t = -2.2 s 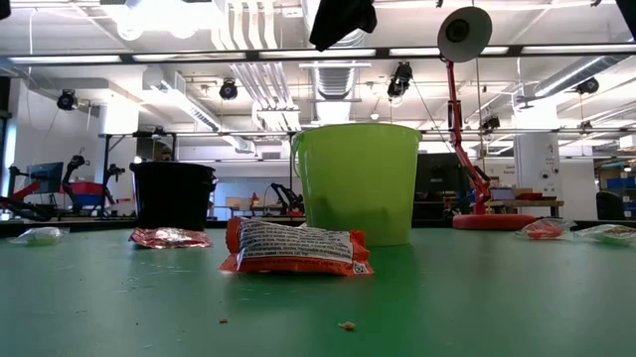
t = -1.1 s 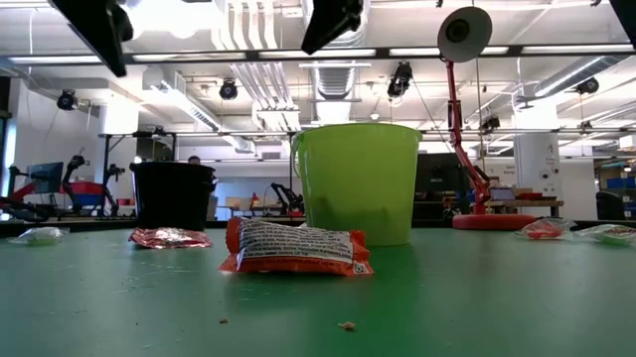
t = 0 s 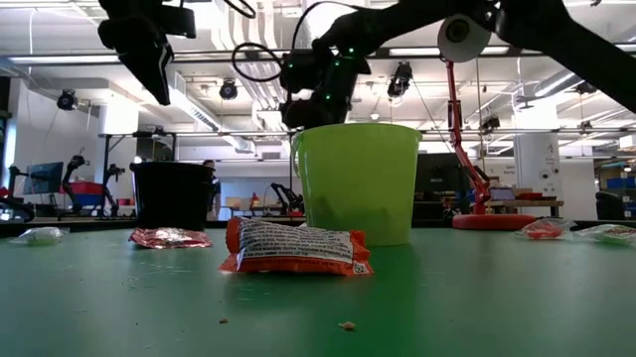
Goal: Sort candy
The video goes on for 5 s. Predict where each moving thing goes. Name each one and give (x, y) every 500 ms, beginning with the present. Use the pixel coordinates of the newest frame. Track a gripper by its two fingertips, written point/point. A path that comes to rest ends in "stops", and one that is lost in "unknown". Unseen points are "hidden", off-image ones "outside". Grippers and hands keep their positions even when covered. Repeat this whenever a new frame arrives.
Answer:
teal wrapped candy: hidden hidden hidden hidden hidden (287, 142) (268, 88) (251, 59) (239, 37) (236, 33) (232, 28)
robot's left gripper: (166, 104)/(163, 104) (166, 105)/(166, 104) (167, 105)/(166, 104) (166, 105)/(165, 105) (164, 106)/(163, 105) (151, 106)/(147, 103) (162, 94)/(155, 80) (211, 49)/(206, 25) (229, 53)/(229, 29) (237, 34)/(236, 15) (230, 29)/(229, 23)
robot's right gripper: (309, 175)/(314, 178) (315, 202)/(317, 204) (324, 228)/(326, 229) (326, 232)/(327, 232) (320, 210)/(320, 210) (289, 142)/(289, 142) (267, 83)/(267, 83) (250, 53)/(250, 54) (242, 32)/(242, 33) (241, 30)/(241, 30) (238, 27)/(238, 27)

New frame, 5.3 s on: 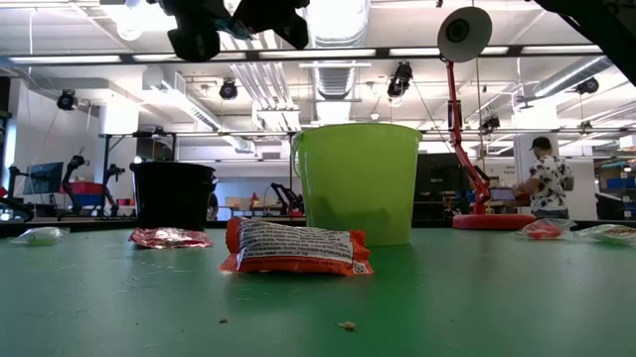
teal wrapped candy: (231, 26) (175, 27) (142, 28) hidden hidden hidden hidden hidden hidden hidden hidden
robot's left gripper: (228, 28)/(228, 26) (195, 43)/(195, 42) (99, 9)/(98, 7) outside outside outside outside outside (35, 56)/(34, 46) (90, 53)/(95, 46) (101, 46)/(106, 38)
robot's right gripper: (237, 25)/(238, 27) (247, 9)/(252, 25) (274, 15)/(279, 31) (276, 16)/(281, 33) (276, 15)/(282, 33) (275, 10)/(281, 29) (276, 6)/(282, 25) (282, 10)/(285, 28) (257, 18)/(261, 35) (197, 72)/(205, 86) (186, 88)/(197, 102)

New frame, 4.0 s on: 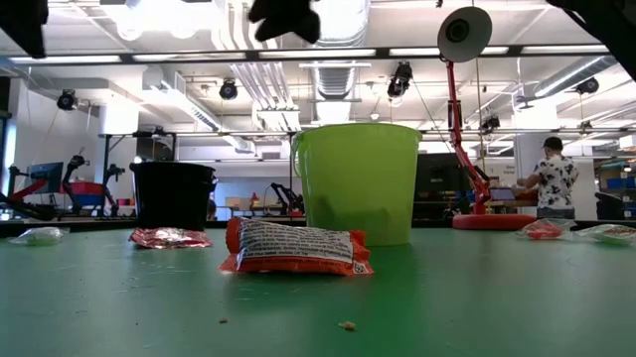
orange candy packet: (295, 248) (295, 248) (295, 248) (295, 248) (295, 248) (295, 248) (295, 248) (297, 248) (301, 247) (304, 220) (307, 154)
robot's left gripper: (35, 56)/(34, 46) (90, 53)/(95, 46) (101, 46)/(106, 38) (102, 46)/(107, 38) (104, 47)/(109, 40) (112, 42)/(116, 34) (110, 44)/(114, 35) (105, 46)/(109, 38) (104, 47)/(108, 39) (104, 48)/(107, 41) (94, 51)/(97, 43)
robot's right gripper: (257, 18)/(261, 35) (197, 72)/(205, 86) (186, 88)/(197, 102) (186, 74)/(201, 97) (176, 47)/(192, 80) (235, 169)/(248, 185) (259, 172)/(270, 189) (269, 187)/(280, 202) (305, 249)/(311, 252) (292, 231)/(292, 232) (237, 97)/(238, 99)

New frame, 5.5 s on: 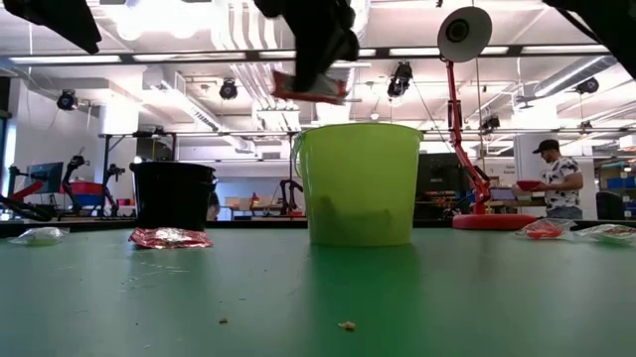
green candy in clear wrapper: (608, 234) (608, 234) (608, 234) (608, 234) (608, 234) (608, 234) (608, 234) (608, 234) (601, 224) (582, 199) (564, 173)
robot's right gripper: (306, 87)/(307, 88) (327, 101)/(330, 103) (342, 97)/(353, 101) (356, 15)/(369, 26) (451, 44)/(465, 47) (563, 99)/(582, 96) (572, 145)/(595, 140) (600, 195)/(634, 189) (601, 228)/outside (620, 245)/outside (596, 217)/(597, 217)

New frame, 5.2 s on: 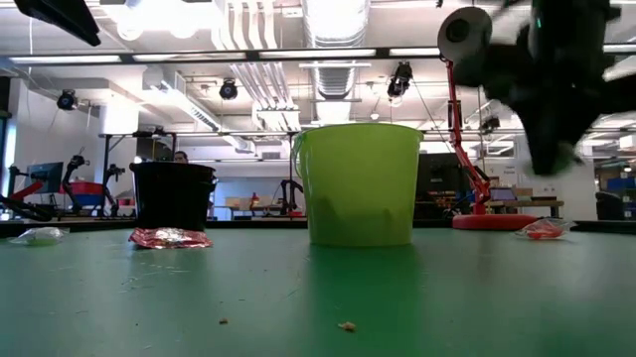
green candy in clear wrapper: (555, 162) (495, 34) hidden hidden hidden hidden hidden hidden hidden hidden hidden
robot's left gripper: (97, 43)/(96, 35) (103, 7)/outside outside outside outside outside outside outside outside outside outside
robot's right gripper: (552, 169)/(553, 169) (500, 33)/(501, 34) outside outside outside outside outside outside outside outside outside

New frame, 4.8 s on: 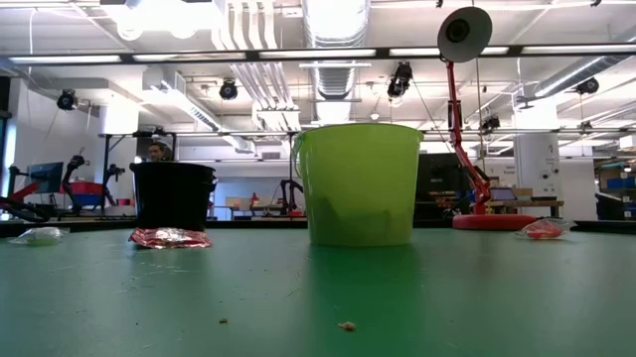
robot's right gripper: outside outside outside outside outside outside/(531, 22) outside outside outside outside outside

